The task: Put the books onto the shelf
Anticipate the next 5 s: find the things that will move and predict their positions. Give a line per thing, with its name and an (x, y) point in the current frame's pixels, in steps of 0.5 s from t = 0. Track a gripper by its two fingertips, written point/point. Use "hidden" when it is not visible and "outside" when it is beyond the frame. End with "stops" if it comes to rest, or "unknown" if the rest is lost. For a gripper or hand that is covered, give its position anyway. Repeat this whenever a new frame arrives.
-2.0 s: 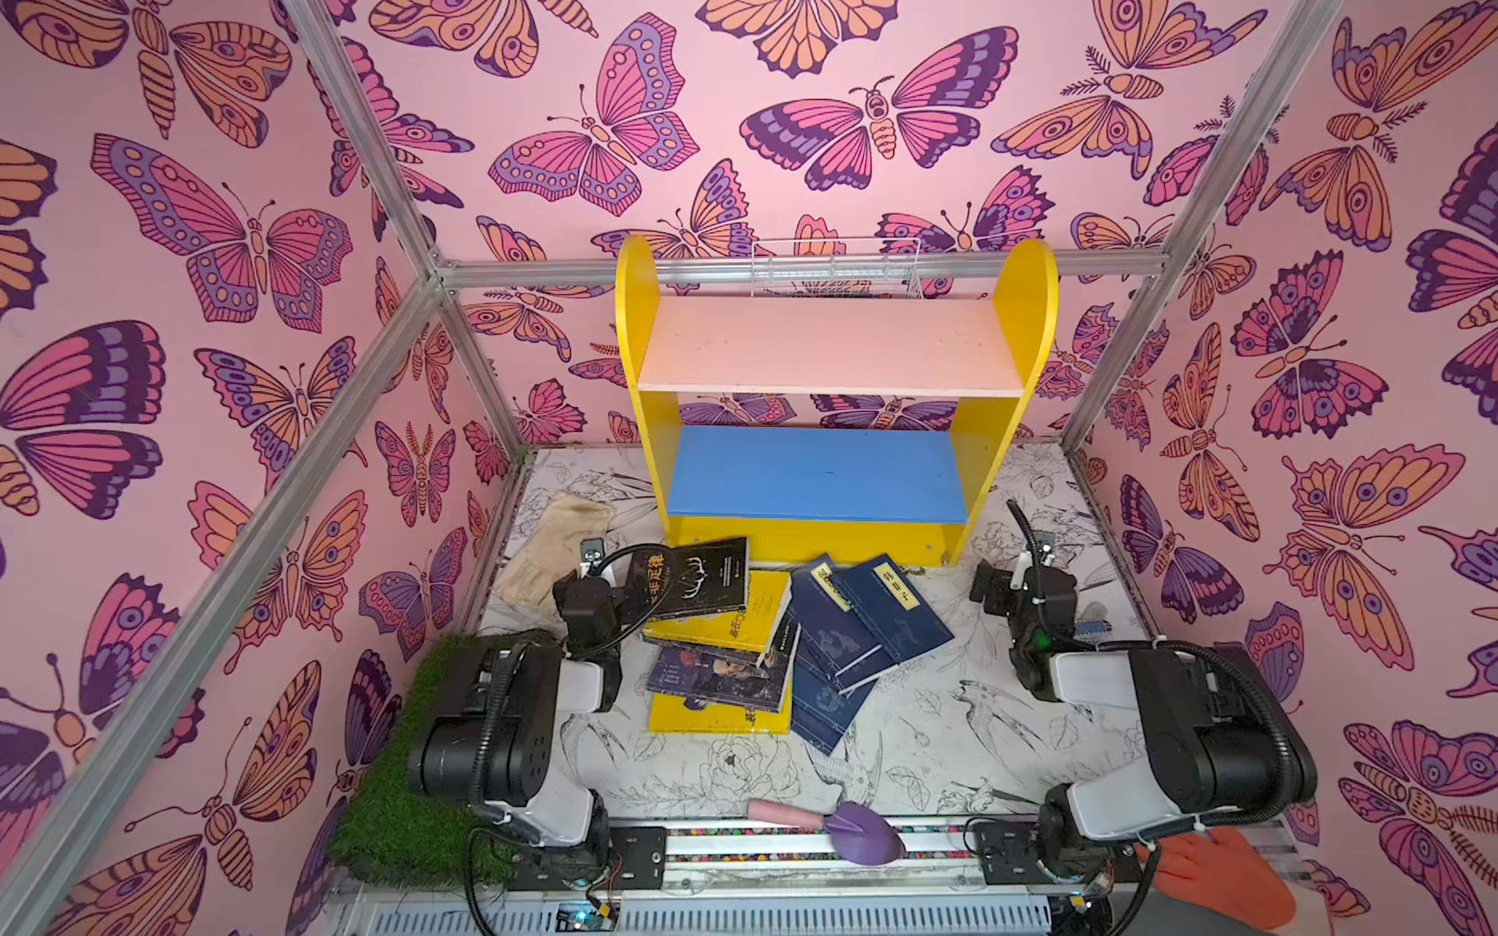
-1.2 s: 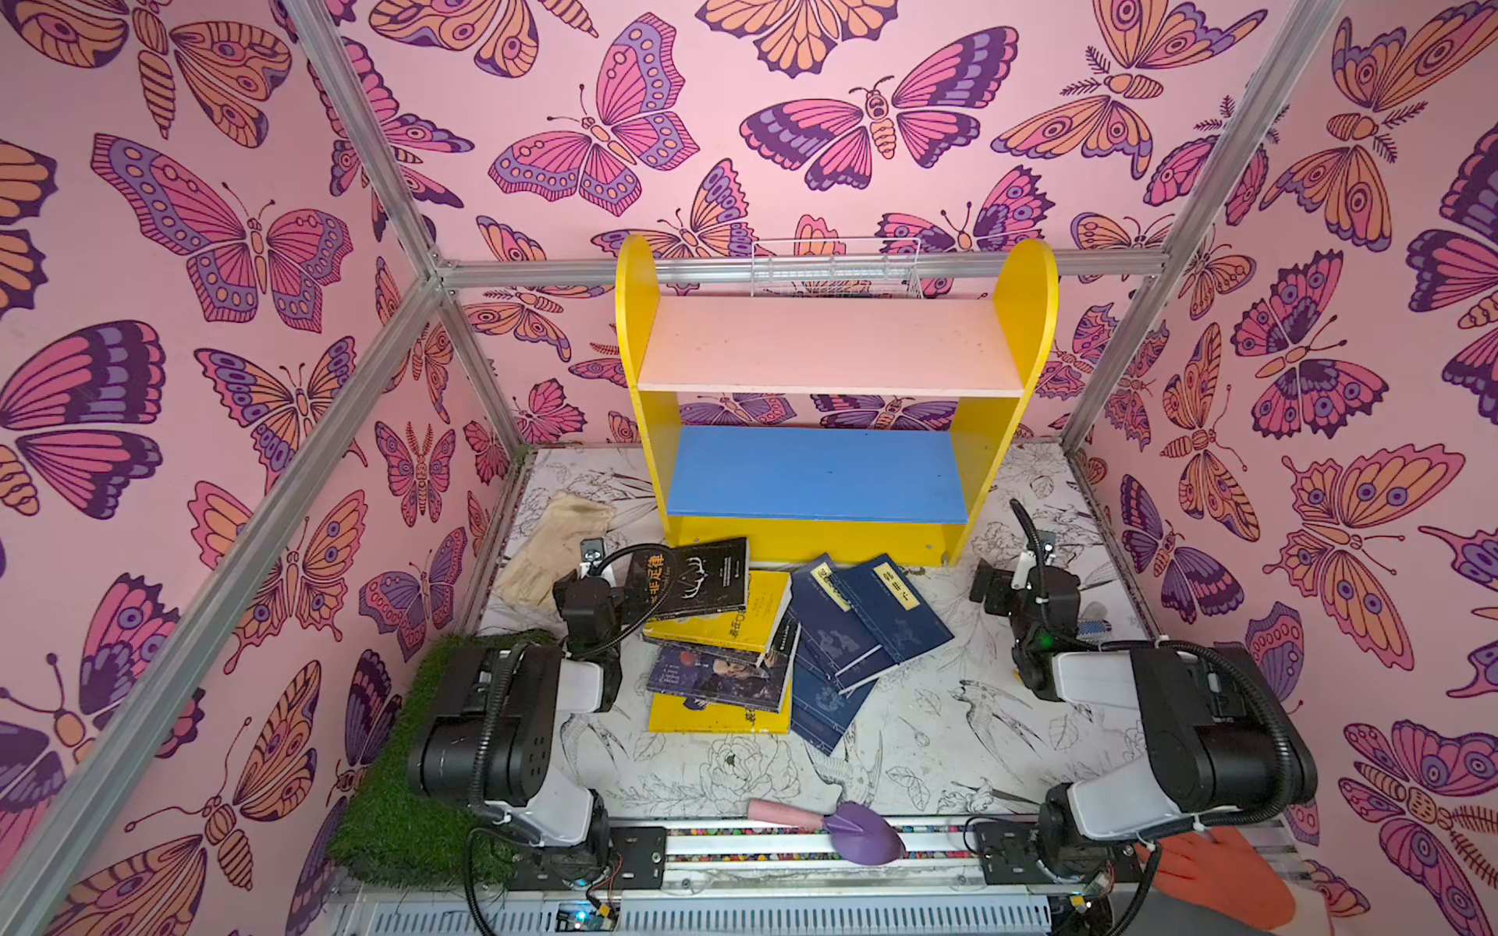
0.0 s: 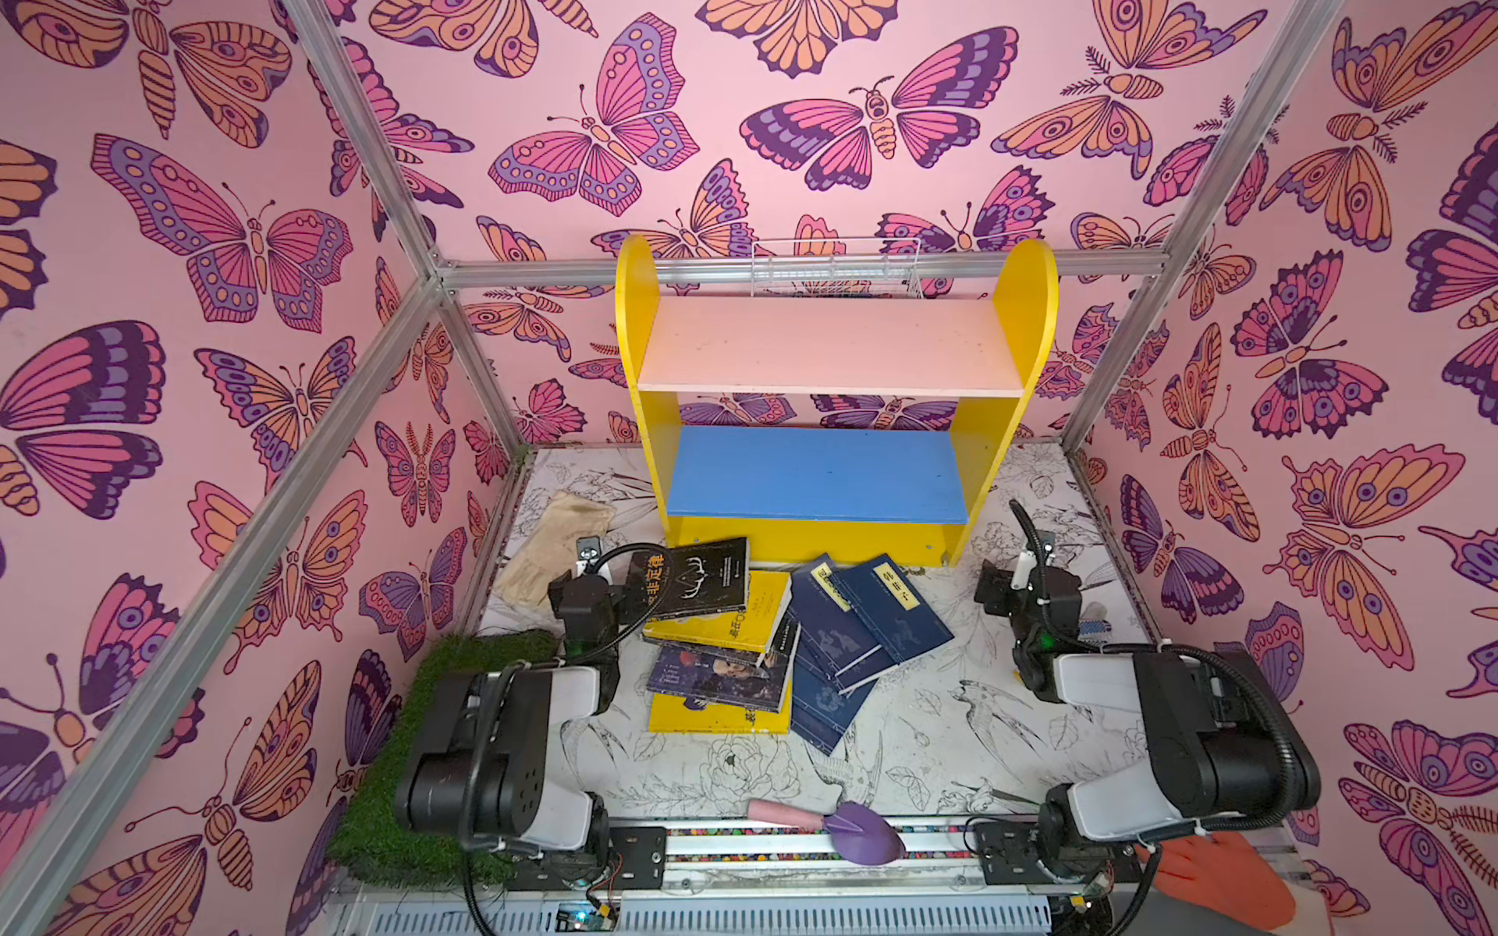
black book with antler design: (686, 580) (686, 580) (686, 580) (688, 579) (689, 579) (694, 580) (714, 587) (733, 595) (752, 544) (770, 522) (768, 518)
robot's left gripper: (572, 574)/(631, 566) (533, 590)/(588, 553) (599, 618)/(644, 581) (626, 624)/(654, 583) (638, 615)/(653, 588) (636, 597)/(639, 589) (634, 607)/(638, 600) (672, 595)/(676, 591) (697, 541)/(700, 536) (713, 524)/(715, 521) (709, 522)/(712, 519)
robot's right gripper: (985, 563)/(1034, 569) (960, 550)/(1003, 553) (769, 606)/(806, 579) (732, 606)/(764, 579) (726, 595)/(755, 578) (725, 601)/(750, 588) (769, 597)/(795, 589) (812, 574)/(836, 570) (812, 584)/(836, 583) (810, 567)/(827, 572) (815, 547)/(817, 548)

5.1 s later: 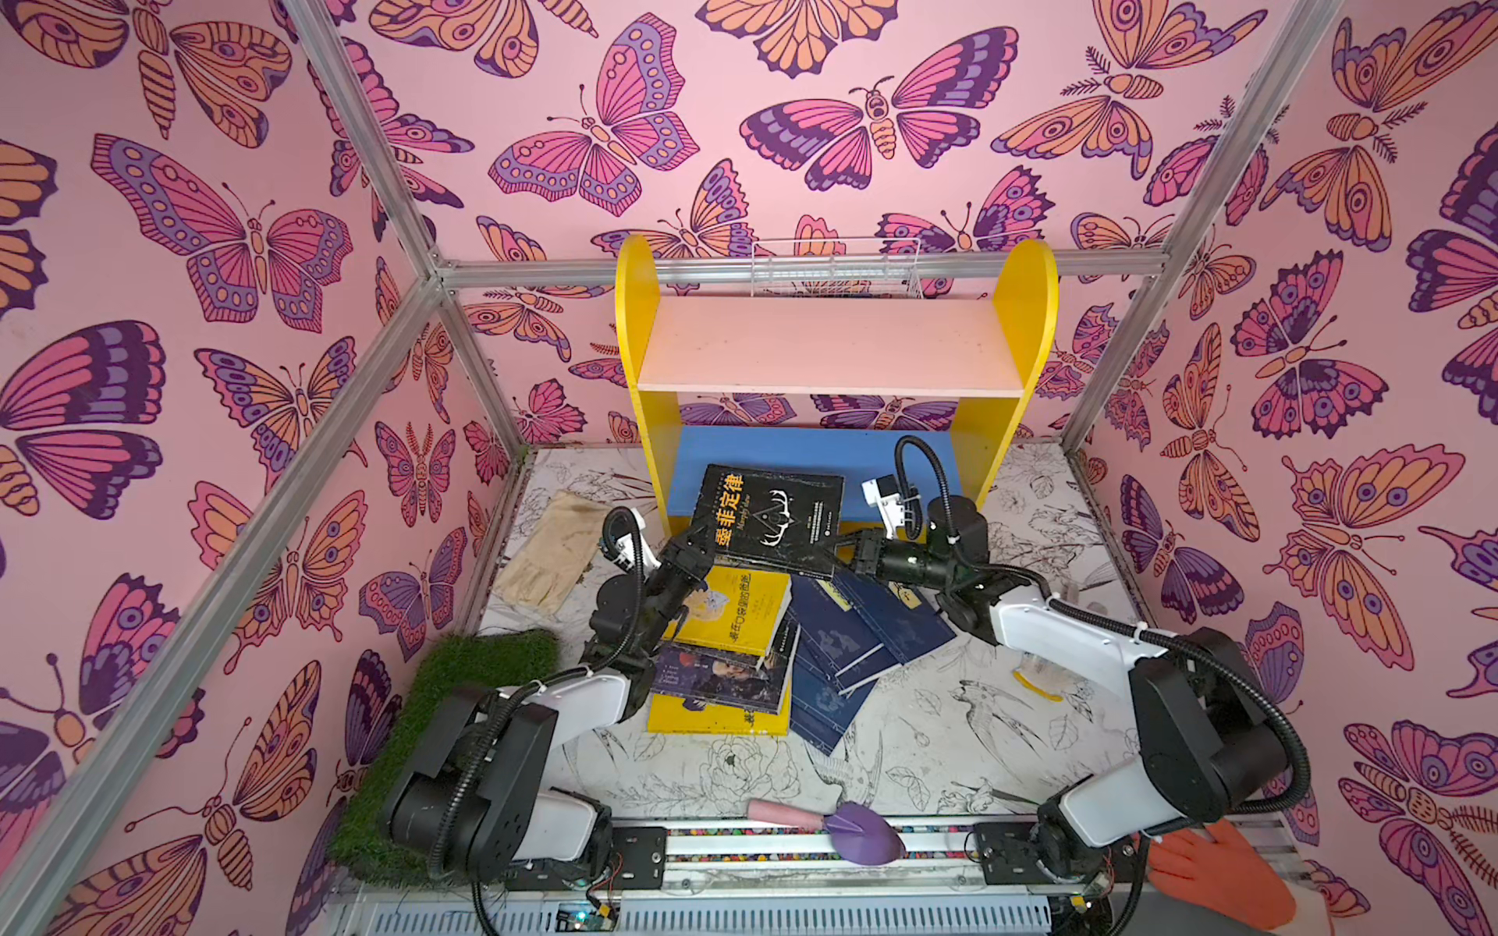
black book with antler design: (768, 517) (762, 484) (746, 465) stops
yellow book with cartoon: (719, 606) (719, 606) (719, 606) (719, 606) (719, 606) (719, 606) (719, 606) (730, 604) (747, 599) (758, 590) (762, 586)
robot's left gripper: (708, 527)/(715, 518) (655, 582)/(672, 546) (629, 652)/(651, 605) (631, 652)/(655, 606) (630, 653)/(654, 607) (625, 646)/(655, 602) (639, 629)/(674, 594) (656, 620)/(691, 595) (677, 622)/(711, 603) (689, 623)/(714, 610) (695, 621)/(712, 613)
robot's right gripper: (815, 547)/(817, 548) (812, 516)/(815, 517) (786, 487)/(789, 488) (775, 481)/(779, 483) (793, 483)/(825, 493) (772, 593)/(809, 583) (759, 633)/(795, 614) (761, 634)/(796, 615) (784, 627)/(817, 614) (793, 616)/(818, 611) (810, 608)/(833, 613)

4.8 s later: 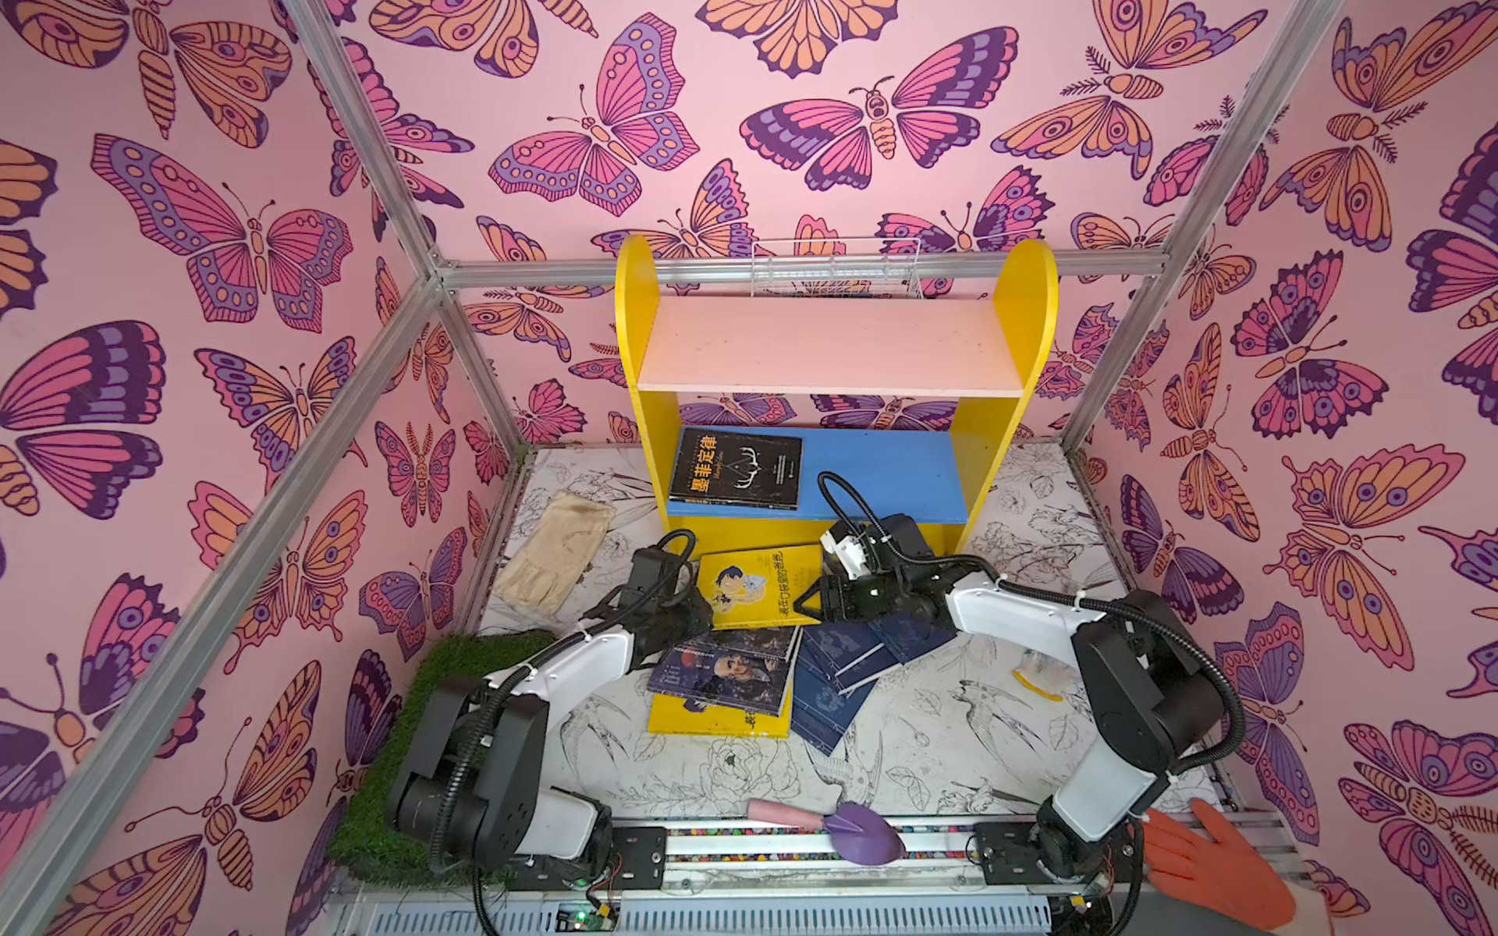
yellow book with cartoon: (761, 587) (763, 585) (765, 578) (771, 587) (770, 553) (757, 487) (743, 469) stops
robot's left gripper: (692, 621)/(712, 611) (696, 620)/(712, 613) (699, 618)/(713, 612) (678, 630)/(709, 610) (648, 654)/(679, 624) stops
robot's right gripper: (796, 607)/(818, 607) (806, 601)/(823, 607) (809, 596)/(811, 597) (822, 607)/(825, 607) (835, 591)/(836, 590) (807, 502)/(810, 503) (787, 479)/(789, 480) (777, 483)/(780, 484) (785, 490)/(810, 497) (774, 511)/(799, 509) (777, 505)/(794, 501)

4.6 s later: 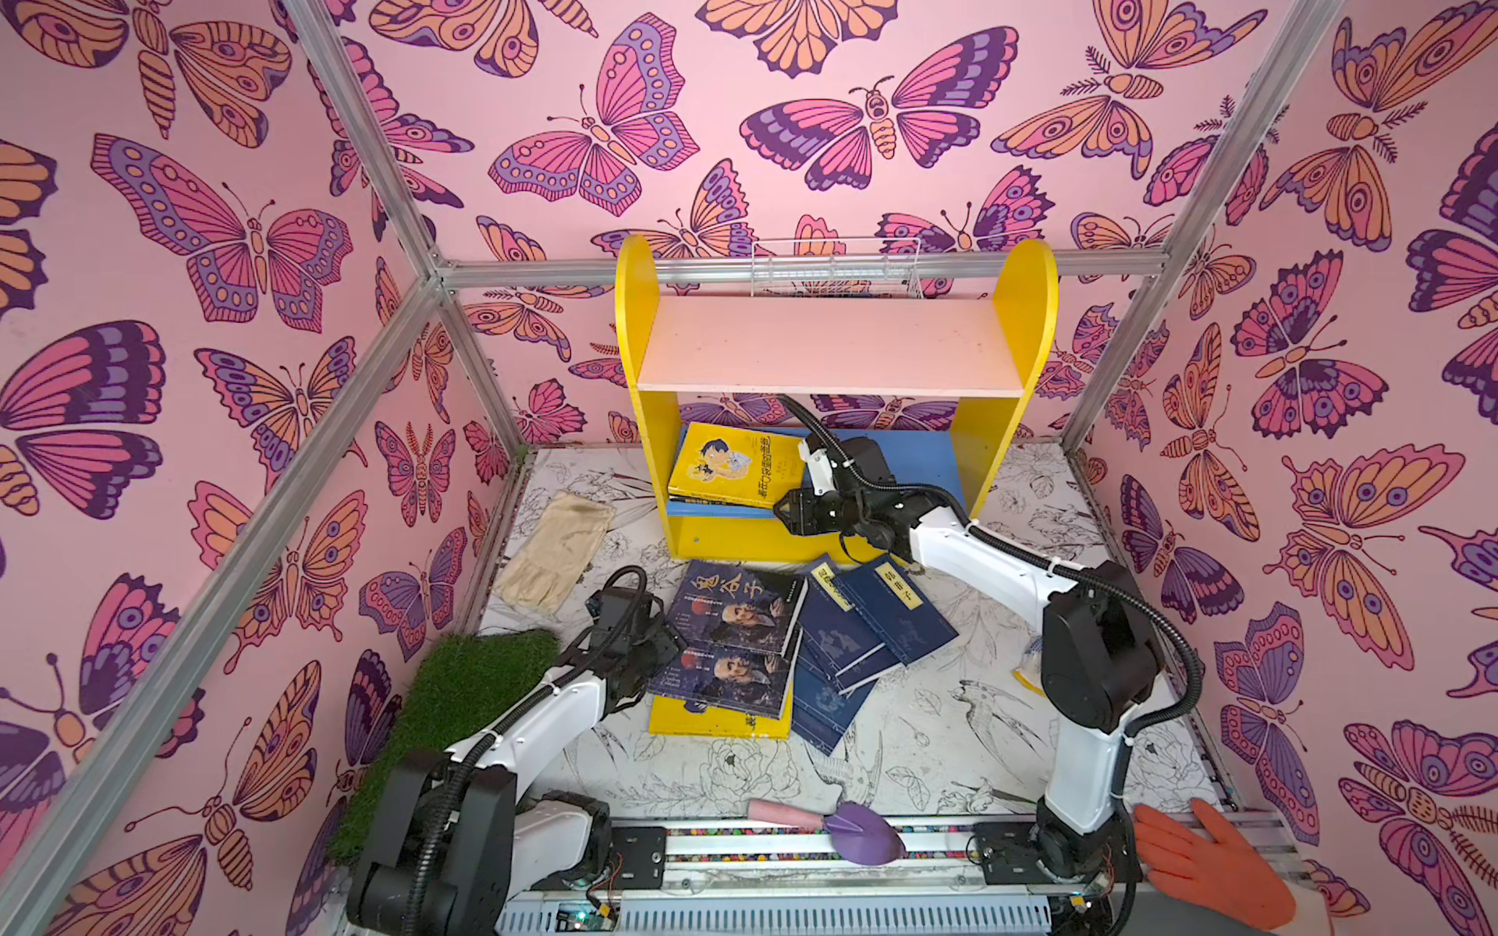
purple book with portrait: (733, 608) (733, 608) (733, 608) (733, 608) (733, 608) (745, 595) (747, 591) (749, 589) (761, 558) stops
robot's left gripper: (644, 664)/(677, 634) (645, 664)/(678, 634) (645, 663)/(678, 634) (644, 627)/(680, 601) (661, 632)/(692, 612) (675, 628)/(694, 618) (680, 625)/(696, 618) (654, 611)/(687, 585) (693, 591)/(715, 570) (708, 565)/(711, 562) (708, 568)/(709, 565)
robot's right gripper: (774, 508)/(798, 506) (779, 505)/(794, 501) (781, 512)/(802, 506) (790, 603)/(813, 592) (783, 624)/(805, 620) (781, 606)/(798, 608) (786, 589)/(790, 590) (803, 593)/(806, 594) (812, 565)/(814, 565) (813, 556)/(819, 559) (818, 553)/(826, 559)

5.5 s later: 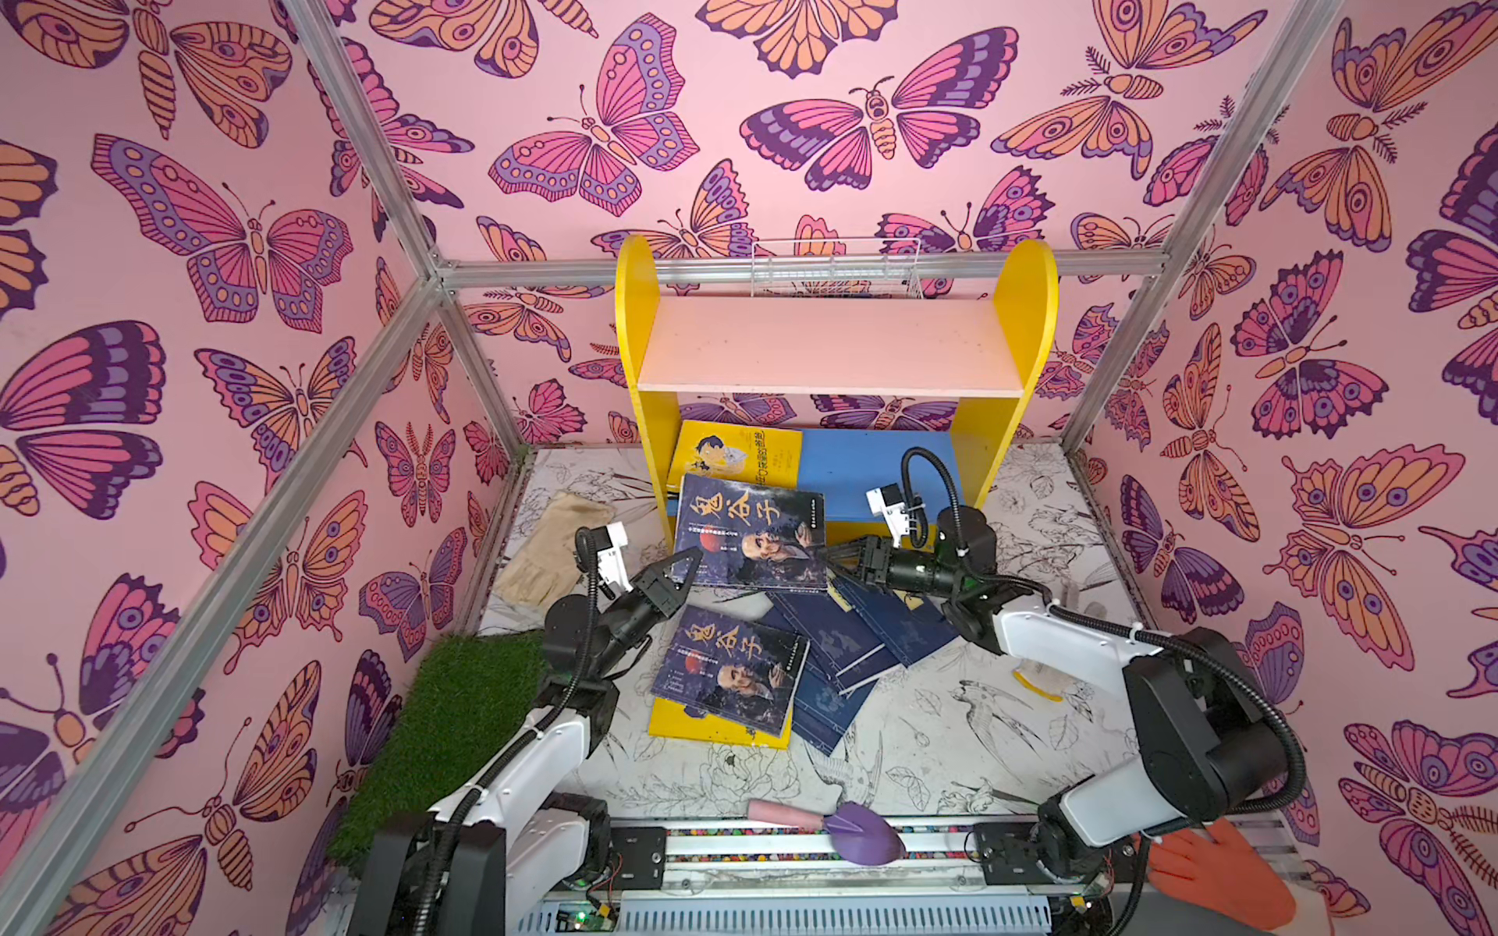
purple book with portrait: (751, 534) (748, 530) (744, 522) (744, 509) (748, 467) (747, 447) (745, 437) (738, 444) stops
robot's left gripper: (696, 552)/(698, 551) (692, 551)/(695, 549) (689, 539)/(691, 538) (672, 565)/(687, 549) (641, 640)/(664, 611) (640, 648)/(665, 619) stops
robot's right gripper: (818, 554)/(823, 560) (813, 559)/(818, 565) (803, 555)/(805, 559) (801, 551)/(802, 552) (799, 483)/(800, 484) (790, 469)/(792, 471) (782, 467)/(785, 470) (777, 470)/(781, 474) (787, 478)/(808, 488) (789, 471)/(810, 480) (788, 439)/(807, 452)

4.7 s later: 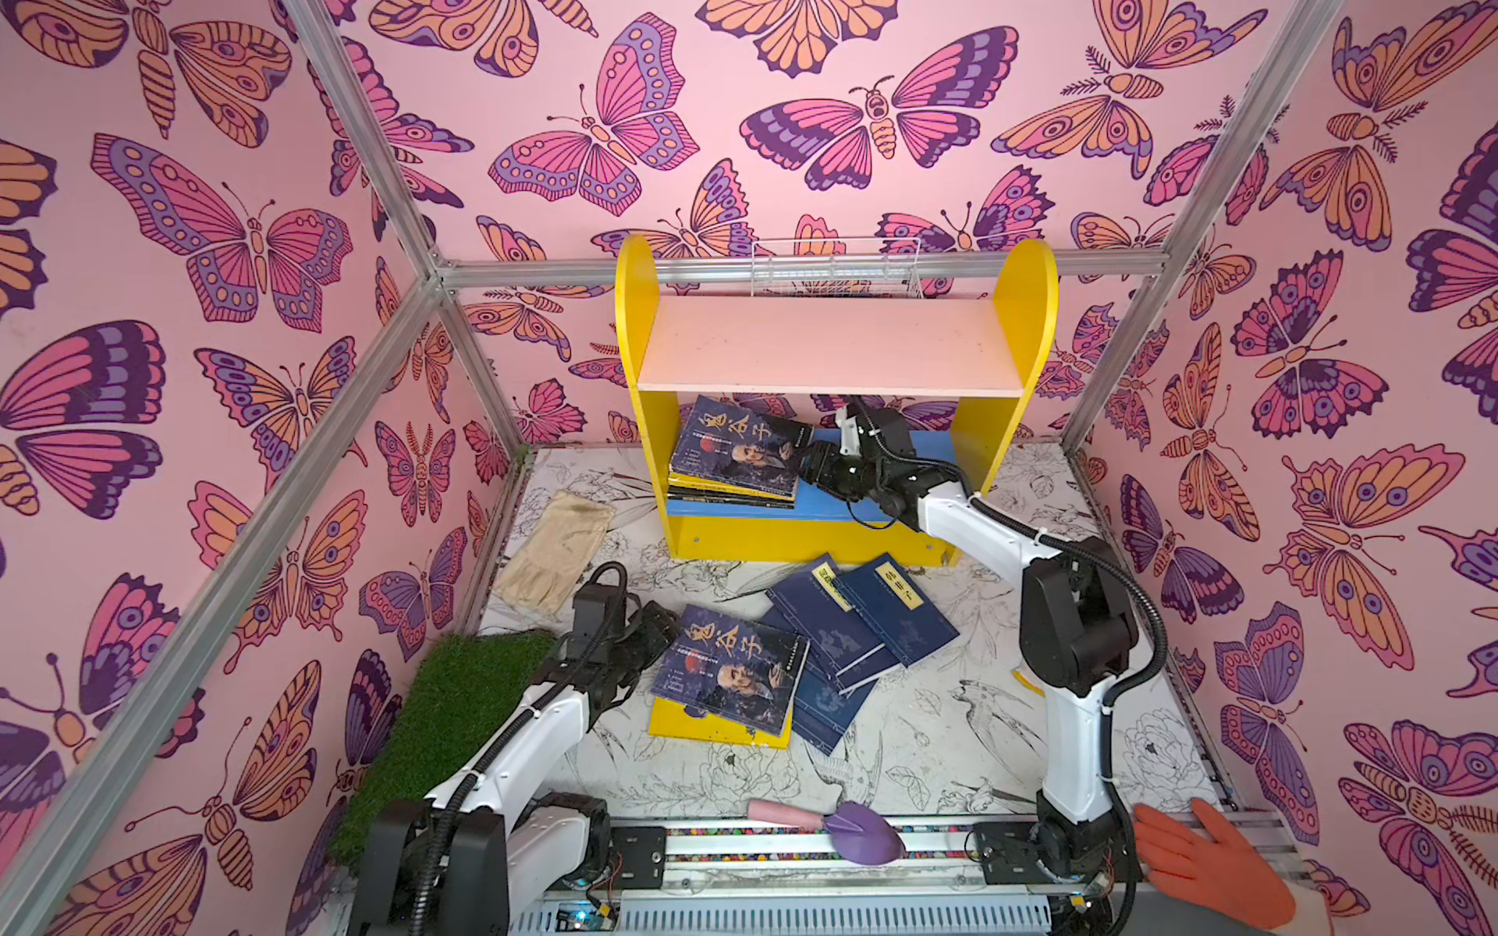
robot's left gripper: (647, 647)/(676, 617) (648, 647)/(677, 617) (649, 648)/(678, 619) (650, 649)/(680, 619) (655, 643)/(685, 614) (658, 643)/(688, 614) (659, 643)/(690, 615) (660, 644)/(690, 616) (661, 646)/(691, 617) (658, 650)/(689, 623) (659, 667)/(694, 645)
robot's right gripper: (789, 460)/(809, 471) (784, 434)/(803, 447) (782, 431)/(792, 437) (779, 431)/(787, 435) (771, 453)/(796, 457) (785, 480)/(810, 482) (786, 496)/(804, 494) (787, 486)/(795, 485) (783, 484)/(800, 481) (783, 592)/(805, 578) (799, 706)/(820, 691)

